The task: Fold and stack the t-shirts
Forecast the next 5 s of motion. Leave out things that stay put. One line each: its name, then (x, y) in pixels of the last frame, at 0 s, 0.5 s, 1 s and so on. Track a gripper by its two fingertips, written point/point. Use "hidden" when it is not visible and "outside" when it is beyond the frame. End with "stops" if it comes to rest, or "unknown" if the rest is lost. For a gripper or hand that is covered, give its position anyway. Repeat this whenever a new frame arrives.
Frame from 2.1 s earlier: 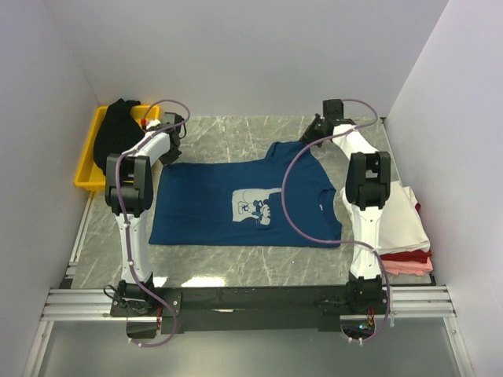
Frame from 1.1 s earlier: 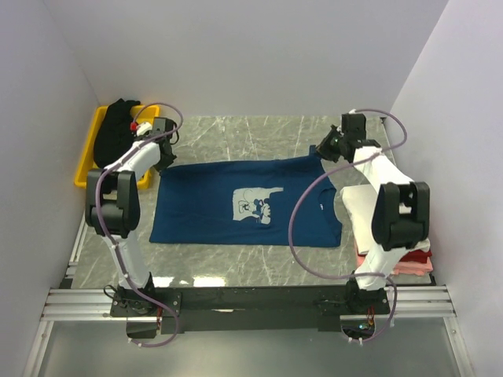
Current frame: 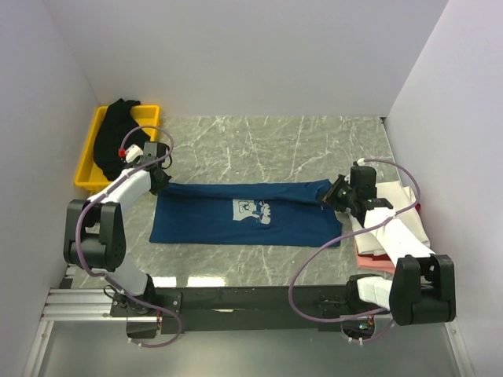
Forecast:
robot's left gripper: (160, 187)/(160, 187) (155, 204)/(163, 195) (159, 193)/(165, 186) (164, 191)/(169, 185) (164, 192)/(169, 187) (164, 194)/(169, 189) (163, 197)/(168, 192) (162, 201)/(167, 196) (161, 206)/(165, 202) (178, 201)/(183, 196) (204, 215)/(208, 213)
robot's right gripper: (319, 198)/(319, 198) (314, 209)/(322, 215) (312, 191)/(321, 197) (299, 175)/(309, 179) (298, 184)/(301, 186) (300, 188)/(300, 188) (294, 200)/(294, 200) (285, 221)/(285, 221) (279, 225)/(279, 225) (284, 215)/(293, 217) (301, 211)/(308, 214)

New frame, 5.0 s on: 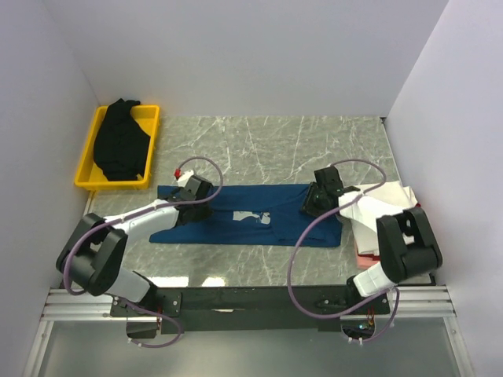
blue t-shirt with white print: (248, 215) (243, 214) (248, 225) (251, 222) (251, 222) (251, 222) (249, 220) (240, 211) (228, 203) stops
robot's left gripper: (204, 215)/(208, 213) (202, 227)/(206, 225) (229, 246)/(233, 243) (248, 225)/(261, 221) (254, 163)/(269, 163) (273, 169)/(289, 175) (279, 175)/(295, 182) (239, 158)/(255, 154) (228, 152)/(246, 143) (215, 149)/(232, 140) (186, 217)/(198, 208)
robot's right gripper: (301, 211)/(308, 214) (289, 190)/(297, 194) (277, 168)/(284, 171) (273, 149)/(283, 153) (316, 160)/(325, 168) (323, 183)/(332, 190) (320, 193)/(329, 199) (315, 196)/(323, 202) (306, 202)/(315, 207) (280, 218)/(290, 221) (259, 256)/(268, 256)

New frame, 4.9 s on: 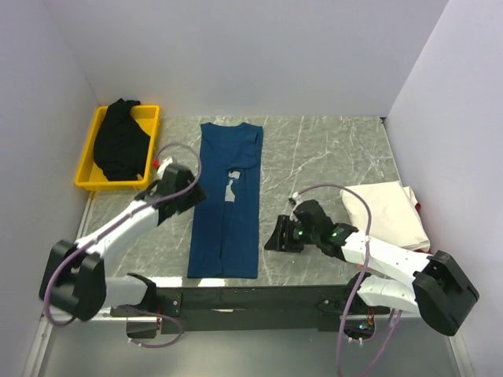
blue t-shirt with white print: (227, 203) (227, 203) (227, 203) (234, 203) (235, 203) (235, 203) (236, 204) (237, 206) (235, 189) (235, 177) (235, 175)
robot's left gripper: (191, 203)/(205, 194) (176, 241)/(186, 230) (178, 253)/(186, 243) (194, 261)/(205, 253) (203, 277)/(212, 271) (208, 283)/(214, 279) (209, 279)/(209, 279) (215, 270)/(215, 270) (213, 220)/(213, 220) (210, 187)/(210, 187) (210, 177)/(210, 177)
robot's right gripper: (265, 247)/(274, 248) (252, 271)/(261, 272) (254, 272)/(254, 272) (273, 268)/(273, 268) (273, 271)/(273, 271) (272, 270)/(272, 270) (273, 271)/(273, 271) (274, 271)/(274, 271) (258, 209)/(258, 209) (259, 179)/(259, 179) (262, 173)/(262, 173)

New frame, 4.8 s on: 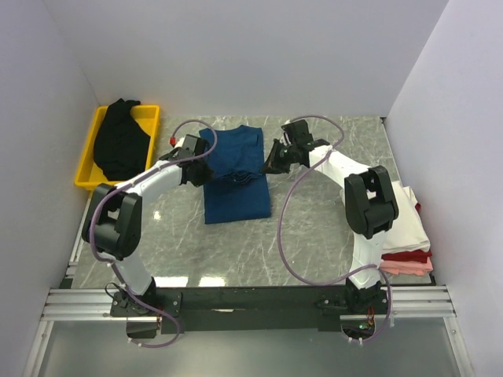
robot's left gripper: (210, 179)/(210, 179) (203, 177)/(213, 170) (211, 165)/(211, 164) (232, 175)/(232, 175) (223, 172)/(223, 172) (223, 172)/(223, 172) (215, 164)/(217, 162) (212, 204)/(217, 200) (208, 215)/(214, 210) (209, 217)/(215, 211) (215, 216)/(215, 216)
robot's right gripper: (261, 172)/(261, 172) (259, 165)/(263, 168) (261, 167)/(269, 170) (237, 175)/(244, 177) (247, 172)/(251, 175) (259, 167)/(262, 172) (269, 165)/(273, 169) (273, 205)/(279, 208) (270, 207)/(277, 210) (270, 209)/(274, 210) (272, 213)/(272, 213)

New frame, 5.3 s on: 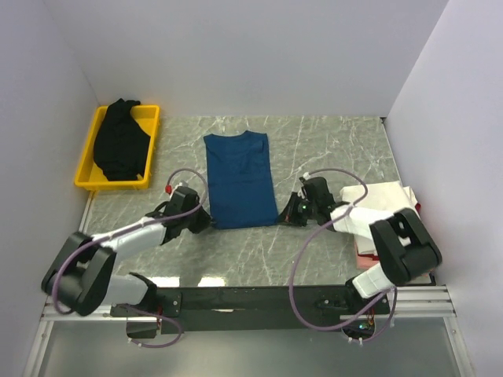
blue t-shirt with white print: (240, 181) (244, 209) (244, 207) (243, 194) (241, 187) (241, 179) stops
robot's left gripper: (215, 221)/(215, 221) (215, 247)/(215, 247) (212, 242)/(212, 242) (211, 215)/(211, 215) (210, 178)/(210, 178) (214, 153)/(214, 153) (202, 153)/(215, 143) (213, 147)/(213, 147) (222, 149)/(222, 149) (218, 150)/(220, 148) (214, 147)/(219, 143)
robot's right gripper: (276, 221)/(276, 221) (282, 252)/(282, 252) (285, 245)/(285, 245) (282, 219)/(282, 219) (277, 182)/(277, 182) (277, 158)/(277, 158) (278, 158)/(286, 165) (259, 163)/(267, 167) (251, 158)/(257, 163) (260, 154)/(265, 161) (275, 157)/(282, 164)

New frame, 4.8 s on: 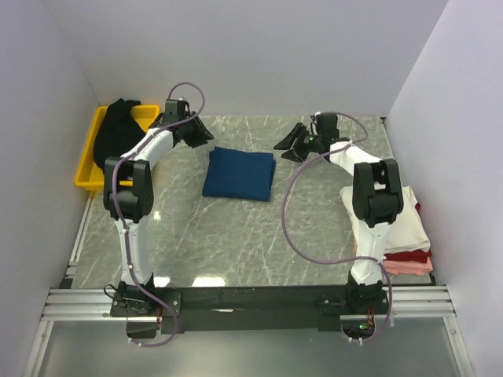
blue t-shirt with white print: (240, 175) (240, 175) (240, 175) (240, 175) (243, 175) (265, 173) (305, 168) (341, 168) (366, 173) (374, 174) (384, 171)
robot's left gripper: (208, 142)/(214, 138) (255, 185)/(259, 183) (262, 195)/(267, 194) (262, 193)/(267, 192) (258, 172)/(263, 171) (248, 178)/(253, 176) (245, 176)/(249, 175) (247, 176)/(251, 175) (248, 174)/(252, 173) stops
robot's right gripper: (274, 149)/(281, 156) (271, 169)/(280, 177) (264, 172)/(273, 178) (265, 175)/(265, 176) (269, 176)/(269, 176) (296, 176)/(296, 176) (334, 165)/(334, 165) (368, 169)/(368, 169) (387, 167)/(387, 167) (391, 165)/(391, 165) (402, 156)/(402, 156)

